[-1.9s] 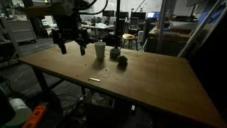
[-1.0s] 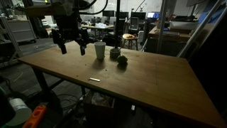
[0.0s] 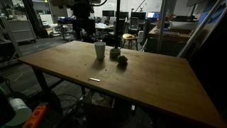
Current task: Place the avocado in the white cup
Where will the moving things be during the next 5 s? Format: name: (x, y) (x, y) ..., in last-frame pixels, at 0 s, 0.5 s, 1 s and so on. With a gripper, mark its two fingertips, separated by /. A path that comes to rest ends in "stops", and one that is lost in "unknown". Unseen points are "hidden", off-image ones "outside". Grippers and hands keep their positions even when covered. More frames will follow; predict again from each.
dark green avocado: (122, 60) (122, 60) (122, 60) (122, 60) (122, 60) (122, 60) (122, 60) (122, 59) (123, 57) (120, 47) (112, 37)
gripper: (90, 43)/(80, 40) (91, 46)/(85, 43) (97, 46)/(93, 41) (105, 45)/(100, 40) (114, 48)/(109, 43) (118, 54)/(113, 49) (123, 59)/(117, 54) (124, 63)/(120, 59) (124, 61)/(121, 57) (124, 50)/(119, 46) (116, 38)/(110, 36)

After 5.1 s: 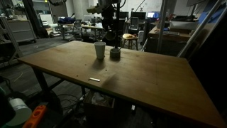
dark green avocado: (110, 36) (98, 31) (95, 32) (93, 34) (94, 34) (96, 36) (98, 38) (99, 42) (100, 46) stops
gripper: (114, 37)/(108, 35) (103, 32)/(96, 31) (97, 35)/(89, 35) (96, 36)/(88, 37) (99, 34)/(90, 36) (100, 36)/(92, 37) (103, 38)/(95, 40) (104, 41)/(96, 42) (106, 36)/(96, 38) (108, 30)/(99, 31) (108, 31)/(99, 33)

